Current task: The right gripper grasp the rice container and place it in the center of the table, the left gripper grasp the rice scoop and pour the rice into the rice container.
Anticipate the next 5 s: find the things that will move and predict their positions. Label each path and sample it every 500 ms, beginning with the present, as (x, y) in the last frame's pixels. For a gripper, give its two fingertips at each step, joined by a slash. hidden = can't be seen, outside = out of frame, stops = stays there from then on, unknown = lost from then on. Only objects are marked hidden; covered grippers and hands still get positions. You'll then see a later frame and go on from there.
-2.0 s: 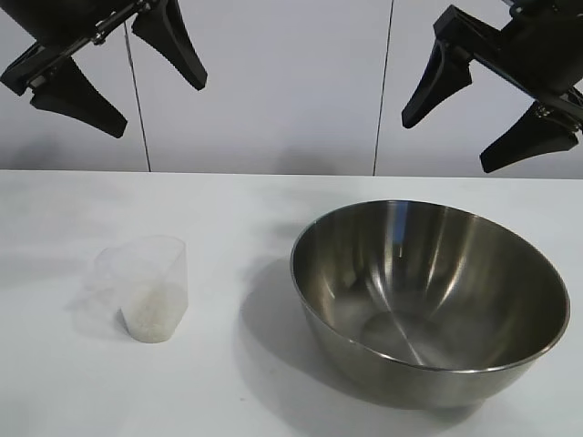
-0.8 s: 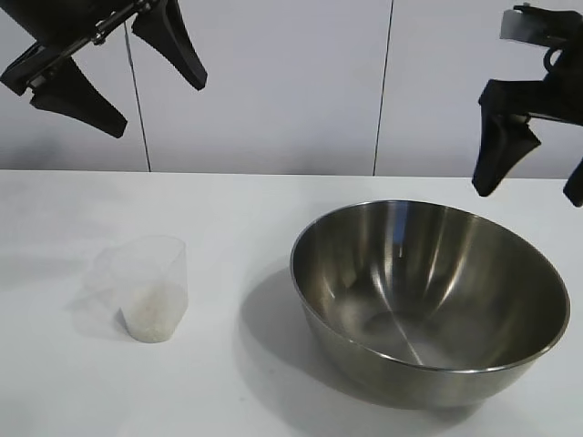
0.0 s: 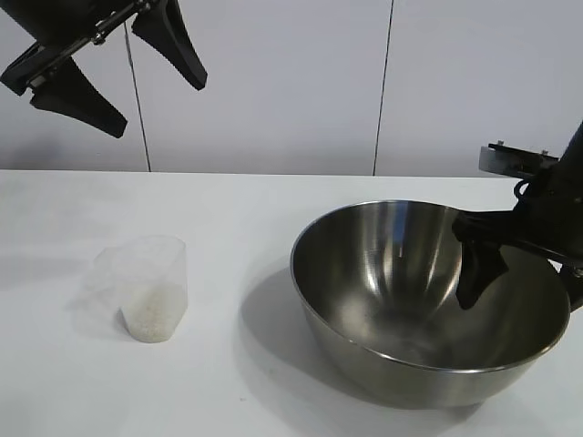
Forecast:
stainless steel bowl: (430, 303) (429, 297) (403, 271) (386, 229) (327, 252) (331, 272) stops
robot's left gripper: (134, 131)/(185, 102) (135, 130)/(185, 102) (135, 130)/(185, 103) (135, 130)/(185, 103) (135, 130)/(185, 103) (135, 129)/(184, 104) (137, 101)/(183, 83) outside (16, 15)/(64, 19) (51, 17)/(95, 0) outside
robot's right gripper: (488, 314)/(544, 323) (510, 321)/(512, 321) (492, 291)/(493, 291) (471, 251)/(472, 251) (413, 267)/(414, 267) (414, 285)/(417, 286) (386, 238)/(440, 253) (413, 184)/(468, 202) stops

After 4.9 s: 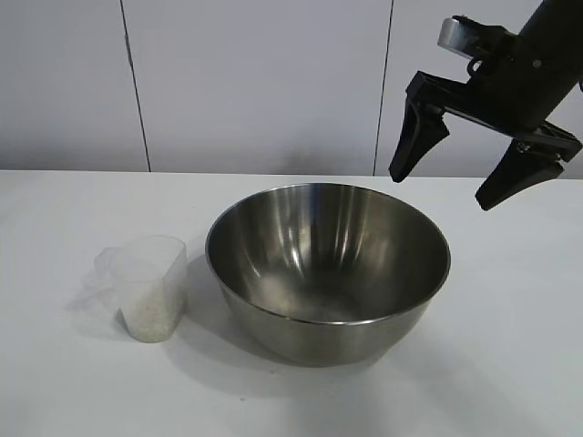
clear plastic measuring cup: (148, 287) (148, 287) (148, 287) (148, 287) (148, 287) (148, 287) (148, 287) (148, 287) (149, 286) (151, 285) (138, 280)
robot's left gripper: outside outside outside outside/(15, 202) (2, 288)/(51, 302) (25, 293)/(70, 313) (38, 284)/(83, 303) (60, 301)/(101, 321) (73, 296)/(114, 314) (87, 270)/(128, 286) (103, 269)/(120, 275)

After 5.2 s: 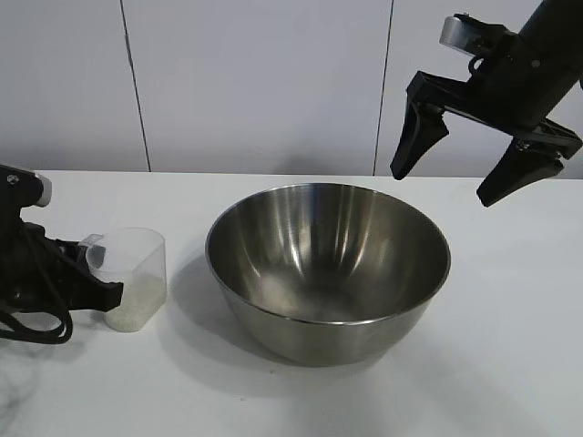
clear plastic measuring cup: (128, 277) (131, 249) (147, 193) (180, 151) (233, 151) (274, 173) (284, 167) (295, 162) (296, 168) (296, 170) (295, 172)
robot's left gripper: (108, 271)/(115, 273) (115, 240)/(116, 241) (118, 179)/(118, 179) (172, 109)/(172, 110) (227, 113)/(228, 113) (287, 136)/(287, 136) (323, 123)/(323, 124) (348, 120)/(347, 121) (358, 137)/(358, 137) (362, 144)/(361, 144) (362, 149)/(361, 150)
robot's right gripper: (415, 184)/(471, 202) (416, 185)/(472, 202) (416, 185)/(472, 202) (416, 185)/(472, 202) (417, 186)/(473, 202) (422, 188)/(479, 204) (429, 191)/(487, 206) stops

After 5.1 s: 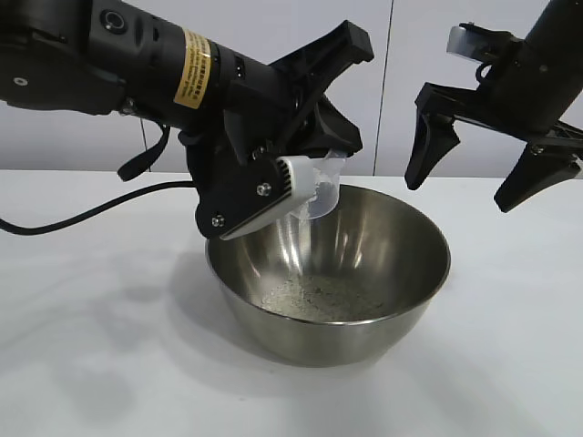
clear plastic measuring cup: (295, 173) (295, 173) (301, 174) (320, 172) (302, 121) (212, 137) (150, 164) (135, 212) (143, 230) (150, 245) (151, 249)
robot's left gripper: (362, 149)/(361, 150) (361, 150)/(360, 150) (361, 150)/(360, 150) (377, 119)/(376, 120) (297, 65)/(298, 66) (174, 83)/(174, 83) (97, 142)/(98, 142) (119, 208)/(120, 208) (140, 238)/(141, 238) (137, 238)/(138, 238) (136, 240)/(137, 241)

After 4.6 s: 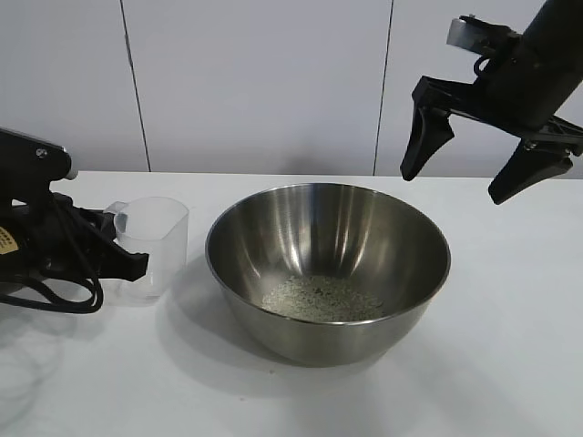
clear plastic measuring cup: (150, 245) (151, 251) (152, 257) (159, 263) stops
robot's left gripper: (137, 238)/(138, 238) (136, 249)/(136, 249) (122, 253)/(126, 254) (105, 260)/(141, 271) (85, 274)/(131, 290) (57, 273)/(106, 291) (49, 214)/(102, 221) (59, 73)/(116, 61) (105, 145)/(157, 120) (127, 153)/(177, 128) (128, 152)/(177, 129)
robot's right gripper: (426, 186)/(482, 200) (426, 186)/(482, 200) (426, 186)/(482, 200) (426, 186)/(482, 200) (426, 185)/(482, 200) (426, 185)/(482, 200) (426, 185)/(482, 200) (423, 185)/(480, 200) (418, 183)/(475, 201) (414, 183)/(470, 202) (410, 182)/(466, 204)

